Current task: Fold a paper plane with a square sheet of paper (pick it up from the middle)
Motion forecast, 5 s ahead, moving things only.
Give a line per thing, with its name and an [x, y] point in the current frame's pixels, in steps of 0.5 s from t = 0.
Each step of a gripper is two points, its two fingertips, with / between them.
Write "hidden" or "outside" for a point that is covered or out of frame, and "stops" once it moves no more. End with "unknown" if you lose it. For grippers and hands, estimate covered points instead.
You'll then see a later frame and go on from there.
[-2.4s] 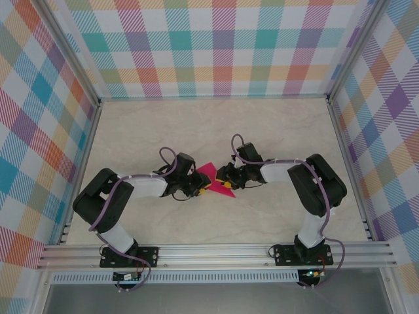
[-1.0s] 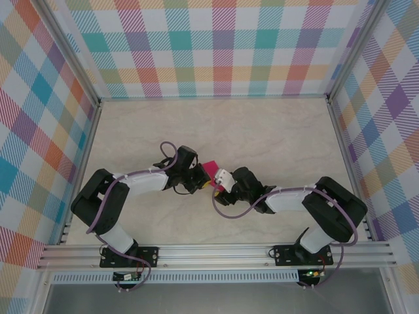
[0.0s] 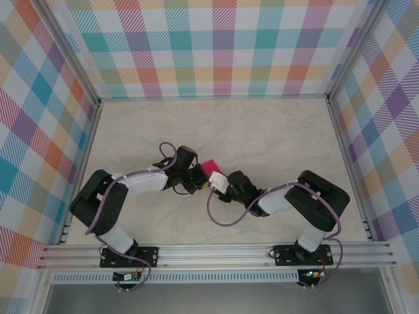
robot's left gripper: [209, 183]/[209, 182] [192, 171]/[200, 163] [182, 174]/[189, 165] [194, 179]/[198, 174] [199, 180]/[203, 176] [203, 181]/[206, 178] [206, 182]/[209, 180] stops

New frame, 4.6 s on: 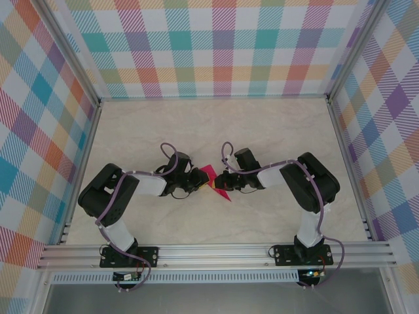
robot's left gripper: [207, 182]/[209, 181] [207, 181]/[209, 180] [203, 181]/[205, 179] [202, 182]/[204, 181] [203, 182]/[205, 181] [204, 181]/[205, 180] [201, 181]/[202, 180] [197, 179]/[199, 178] [200, 179]/[201, 178] [201, 181]/[203, 180] [202, 183]/[204, 182]
robot's right gripper: [213, 186]/[213, 186] [211, 183]/[211, 183] [215, 184]/[216, 184] [214, 186]/[217, 184] [215, 191]/[220, 186] [215, 187]/[221, 182] [217, 188]/[218, 187] [215, 189]/[215, 189] [211, 191]/[214, 190] [210, 192]/[210, 192] [208, 192]/[208, 192]

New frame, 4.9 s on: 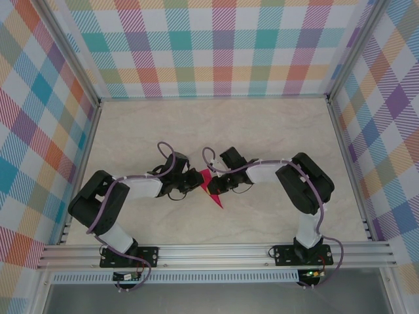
robot's right gripper: [208, 192]/[208, 192] [208, 192]/[209, 192] [207, 194]/[210, 193] [209, 195]/[212, 194] [211, 196]/[212, 196] [211, 198]/[211, 198] [211, 197]/[212, 197] [213, 193]/[214, 193] [213, 194]/[214, 193] [212, 193]/[215, 193] [215, 195]/[218, 195]

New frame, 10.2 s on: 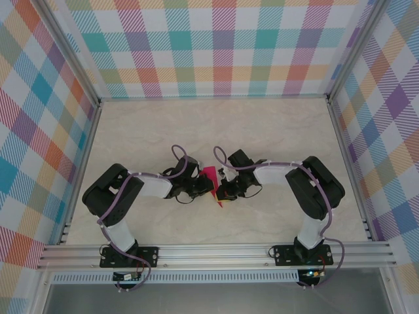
robot's left gripper: [213, 189]/[214, 189] [213, 189]/[214, 189] [213, 189]/[214, 189] [213, 189]/[214, 189] [213, 189]/[214, 189] [213, 189]/[214, 189] [213, 189]/[214, 189] [213, 189]/[214, 189] [215, 185]/[216, 184] [208, 181]/[209, 181] [203, 179]/[204, 178]
robot's right gripper: [217, 200]/[217, 200] [217, 201]/[217, 201] [217, 203]/[217, 203] [223, 210]/[223, 210] [218, 199]/[218, 199] [221, 205]/[221, 205] [219, 196]/[219, 196] [217, 199]/[217, 199] stops

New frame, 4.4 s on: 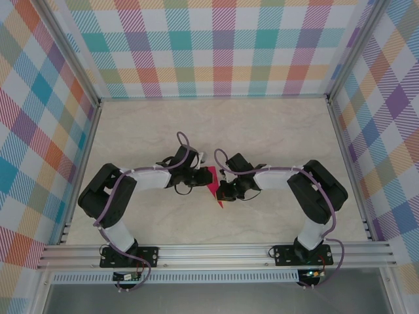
robot's left gripper: [211, 180]/[212, 180] [203, 178]/[204, 178] [203, 177]/[204, 177] [201, 172]/[202, 172] [194, 159]/[195, 159] [204, 174]/[204, 174] [214, 187]/[214, 187] [215, 187]/[215, 187] [206, 179]/[206, 179] [201, 167]/[201, 167] [191, 154]/[191, 154]

